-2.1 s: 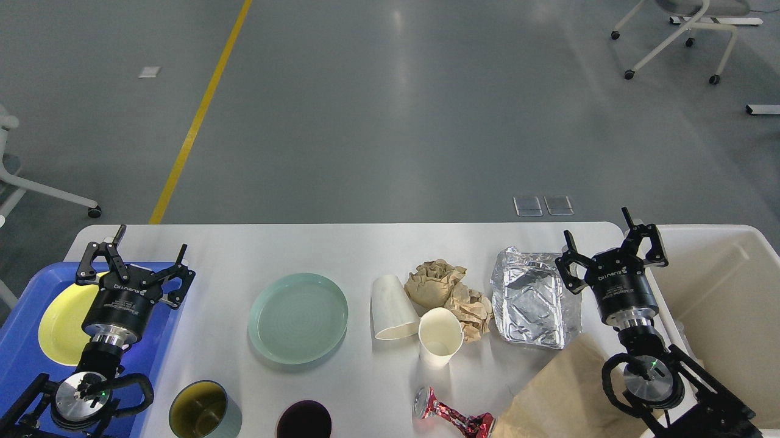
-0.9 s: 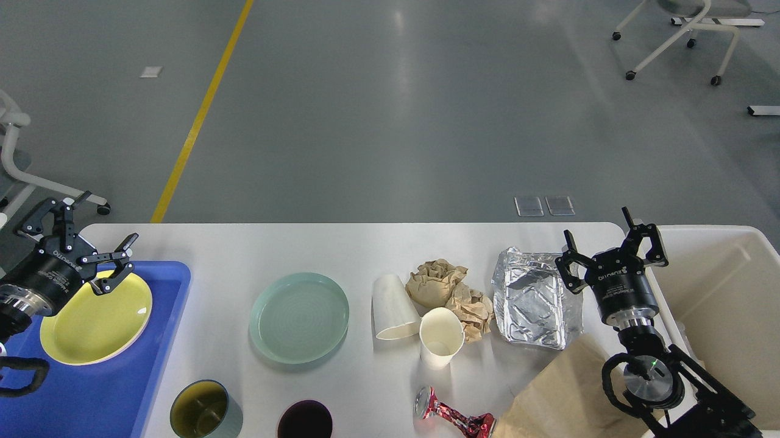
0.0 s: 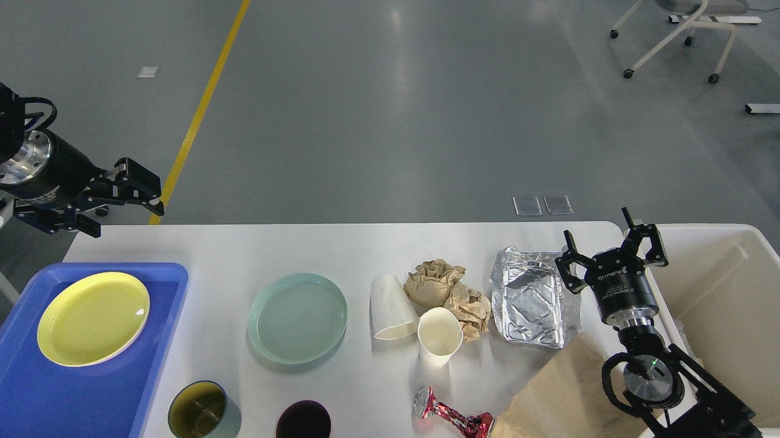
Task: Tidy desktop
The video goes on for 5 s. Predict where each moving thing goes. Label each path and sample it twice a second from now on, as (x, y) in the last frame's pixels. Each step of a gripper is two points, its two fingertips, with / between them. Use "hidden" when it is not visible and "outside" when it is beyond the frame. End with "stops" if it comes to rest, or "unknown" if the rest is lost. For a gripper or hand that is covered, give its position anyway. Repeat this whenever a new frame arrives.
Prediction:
pink mug: (305, 425) (305, 425) (305, 425) (305, 425) (305, 425) (305, 425) (305, 425) (304, 424) (300, 423) (297, 409) (269, 366)
robot's left gripper: (162, 209)/(105, 229) (214, 234)/(142, 235) (237, 251)/(150, 259) (211, 240)/(122, 244) (227, 294)/(149, 295) (255, 367)/(199, 360) (305, 406)/(264, 382) (293, 417)/(277, 404) (285, 415)/(284, 415) (284, 398)/(284, 398) (249, 342)/(249, 342)

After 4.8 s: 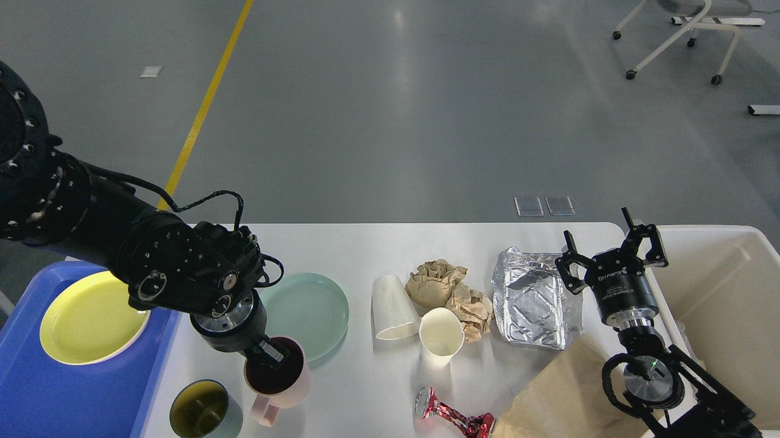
pink mug: (277, 377) (255, 347) (233, 317) (148, 294) (67, 340) (56, 387) (66, 401) (74, 397) stops
robot's left gripper: (261, 362)/(261, 362) (231, 304)/(231, 304) (210, 307)/(210, 307) (119, 286)/(119, 286) (8, 343)/(8, 343) (25, 400)/(25, 400) (41, 410)/(40, 410) (73, 378)/(23, 393) (79, 392)/(20, 411) (37, 335)/outside (144, 214)/(66, 223)

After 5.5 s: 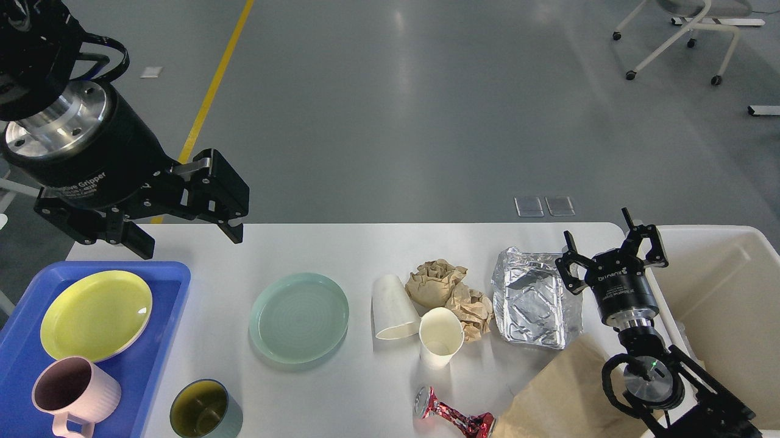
dark teal mug: (206, 412) (206, 412) (206, 412) (206, 412) (206, 412) (206, 412) (206, 409) (191, 364) (174, 308) (173, 305) (34, 302)
robot's left gripper: (242, 238)/(161, 252) (233, 241)/(153, 256) (187, 316)/(123, 312) (199, 401)/(153, 384) (204, 417)/(164, 402) (190, 410)/(180, 406) (187, 405)/(187, 405) (168, 377)/(168, 377) (148, 301)/(148, 301) (138, 297)/(138, 297) outside

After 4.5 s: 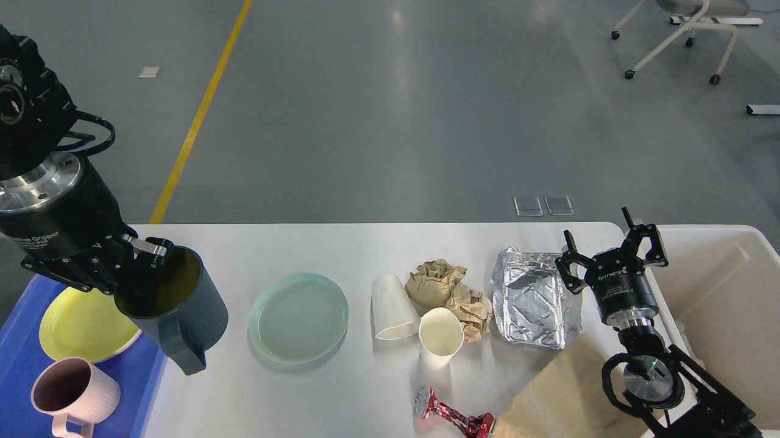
dark teal mug: (173, 305) (32, 302) hidden hidden (0, 406) (3, 408) (9, 400) (13, 390) stops
robot's left gripper: (136, 297)/(136, 297) outside outside outside outside outside outside outside outside outside (91, 159)/(5, 170)

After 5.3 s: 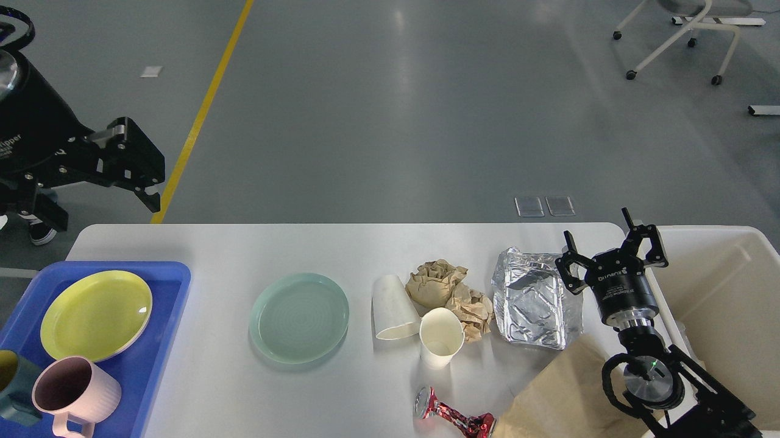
robot's left gripper: (155, 203)/(70, 219) (225, 245)/(144, 260) (240, 259)/(167, 270) (254, 279)/(196, 288) (269, 303)/(223, 321) (261, 324)/(218, 347) (279, 326)/(240, 349) (274, 330)/(251, 343) (271, 336)/(254, 346) (270, 341)/(256, 349) (260, 349)/(256, 351)

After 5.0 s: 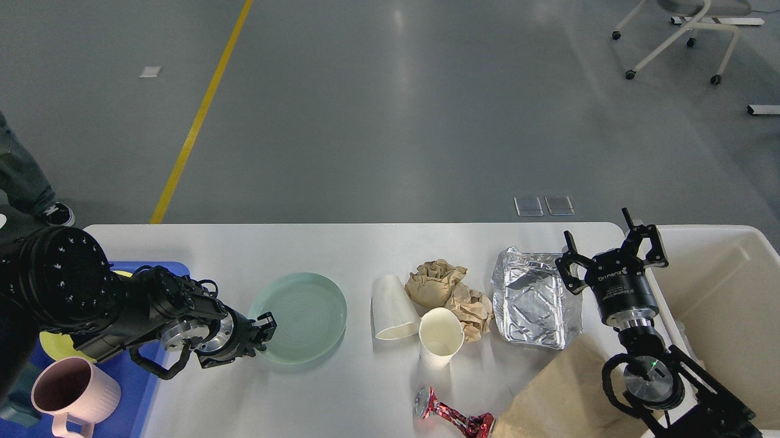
pale green plate: (297, 319) (304, 327) (313, 332) (310, 317) (307, 272) (276, 237) (210, 224) (128, 248) (96, 277) (84, 296) (90, 308)
robot's left gripper: (260, 349)/(256, 351) (260, 350)/(260, 350) (269, 355)/(269, 355) (267, 350)/(267, 350) (252, 288)/(252, 288) (243, 261)/(243, 261) (141, 254)/(141, 254) (28, 280)/(28, 280) (18, 316)/(18, 316) (31, 329)/(31, 329) (35, 336)/(31, 340)

